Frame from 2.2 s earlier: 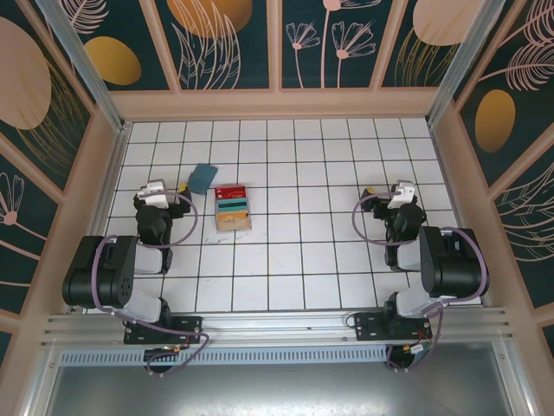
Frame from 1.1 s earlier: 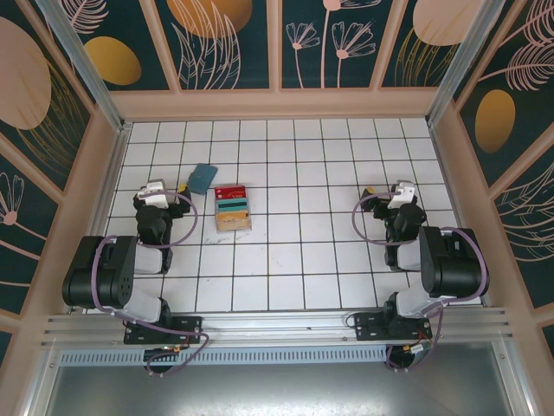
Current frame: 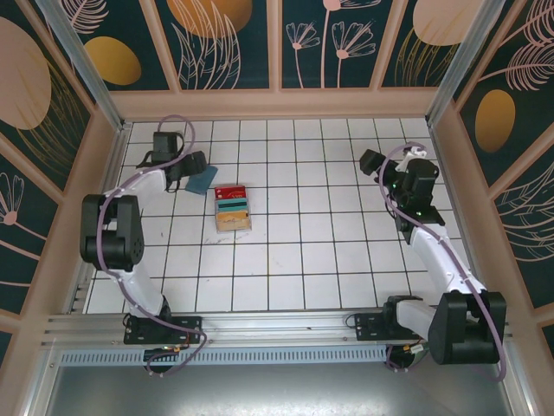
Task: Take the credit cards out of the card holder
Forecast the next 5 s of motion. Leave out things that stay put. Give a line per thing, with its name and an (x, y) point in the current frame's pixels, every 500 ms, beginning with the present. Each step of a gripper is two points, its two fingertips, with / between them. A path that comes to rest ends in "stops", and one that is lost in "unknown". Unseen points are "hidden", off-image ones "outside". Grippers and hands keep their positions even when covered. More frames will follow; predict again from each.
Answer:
blue card holder: (201, 179) (200, 184) (198, 189) (189, 222) (200, 248) (227, 255) (256, 257) (267, 257) stops
robot's left gripper: (176, 165)/(199, 161) (188, 178)/(207, 177) (186, 184)/(204, 182) (175, 227)/(193, 219) (186, 257)/(202, 247) (228, 268)/(244, 260) (257, 260)/(276, 250) (261, 247)/(273, 243) (253, 253)/(267, 250) (256, 253)/(265, 252) (261, 251)/(261, 251)
robot's right gripper: (368, 152)/(392, 164) (359, 158)/(384, 168) (355, 156)/(380, 166) (335, 154)/(359, 161) (327, 157)/(351, 161) (326, 156)/(351, 160) (318, 171)/(343, 173) (306, 195)/(330, 195) (308, 198)/(333, 200) (308, 200)/(333, 201) (302, 214)/(314, 214)

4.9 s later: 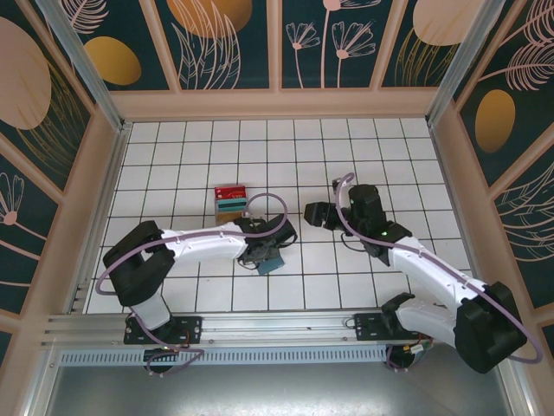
blue card holder: (267, 257) (270, 254) (274, 248) (274, 248) (276, 247) (274, 245) (272, 244) stops
robot's left gripper: (262, 251)/(262, 251) (259, 247)/(260, 247) (262, 236)/(263, 235) (264, 235)/(264, 235) (264, 234)/(265, 234) (259, 235)/(259, 235) (236, 233)/(242, 232) (235, 238)/(253, 235) (244, 250)/(259, 244) (250, 251)/(266, 246) (254, 253)/(269, 248)
robot's right gripper: (305, 209)/(319, 210) (283, 235)/(292, 235) (275, 240)/(287, 240) (270, 238)/(284, 238) (274, 240)/(281, 239) (284, 234)/(285, 234) (292, 235)/(292, 235) stops

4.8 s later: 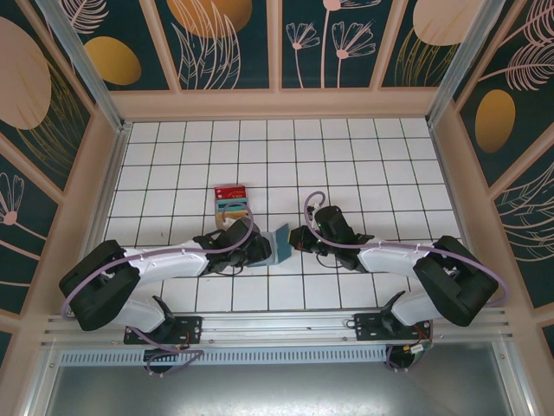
robot's left gripper: (252, 253)/(267, 249) (262, 249)/(276, 245) (278, 242)/(291, 239) (260, 238)/(274, 235) (248, 239)/(262, 235) (244, 252)/(256, 248) stops
robot's right gripper: (289, 237)/(289, 237) (289, 238)/(289, 238) (289, 238)/(289, 238) (282, 238)/(282, 238) (273, 237)/(273, 237) (278, 238)/(278, 238) stops

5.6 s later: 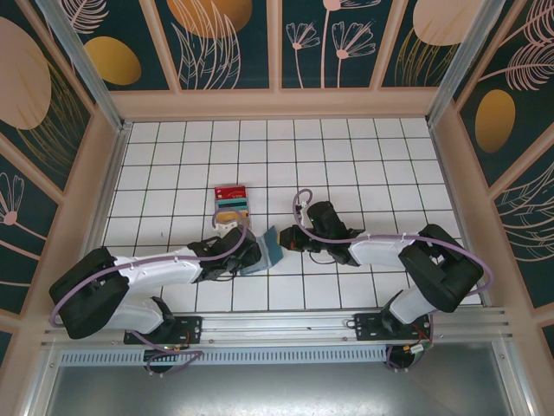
robot's left gripper: (243, 256)/(256, 251) (254, 251)/(269, 247) (259, 248)/(276, 244) (273, 246)/(284, 243) (263, 240)/(273, 237) (251, 250)/(255, 249) (251, 254)/(253, 253) stops
robot's right gripper: (278, 239)/(278, 239) (278, 239)/(278, 239) (280, 238)/(280, 238) (287, 238)/(288, 239) (294, 231)/(303, 233) (268, 224)/(272, 224) (266, 241)/(270, 242) (269, 247)/(273, 248) (270, 249)/(270, 249) (278, 247)/(278, 247) (275, 247)/(275, 247)

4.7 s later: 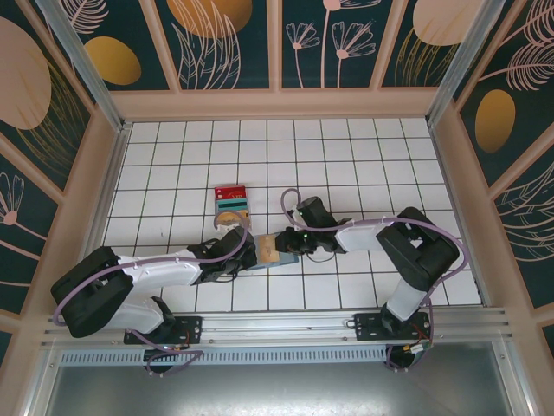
orange credit card: (268, 249) (270, 248) (281, 232) (291, 217) (283, 209) (280, 207) (278, 210) (275, 213) (264, 212) (247, 207) hidden
robot's left gripper: (252, 255)/(252, 255) (252, 255)/(253, 254) (253, 252)/(258, 251) (260, 221)/(267, 216) (266, 215)/(270, 212) (265, 215)/(269, 212) (265, 214)/(268, 210) (266, 212)/(267, 212) (261, 215)/(261, 214) (245, 200)/(245, 200) (244, 197)/(244, 198)
robot's right gripper: (275, 247)/(279, 248) (277, 247)/(277, 247) (297, 235)/(297, 235) (296, 215)/(296, 215) (288, 206)/(288, 206) (287, 206)/(287, 206) (286, 210)/(286, 210) (283, 212)/(283, 212) (282, 215)/(292, 219) (290, 213)/(305, 212) (305, 205)/(323, 200)

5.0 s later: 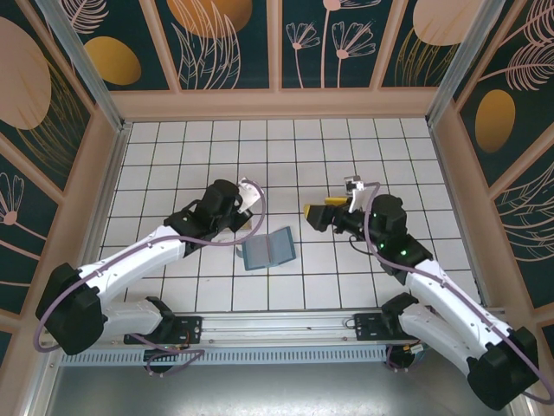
robot's left gripper: (244, 199)/(244, 199) (239, 212)/(239, 213) (237, 218)/(237, 218) (235, 215)/(236, 218) (229, 193)/(239, 219) (212, 159)/(242, 176) (217, 196)/(242, 194) (239, 233)/(256, 228) (248, 251)/(255, 248) (248, 256)/(254, 253) (245, 255)/(252, 253)
robot's right gripper: (306, 206)/(325, 201) (312, 204)/(332, 197) (312, 205)/(333, 197) (312, 205)/(332, 197) (310, 206)/(331, 198) (297, 203)/(321, 202) (287, 223)/(302, 223) (290, 239)/(299, 239) (291, 243)/(291, 243) stops

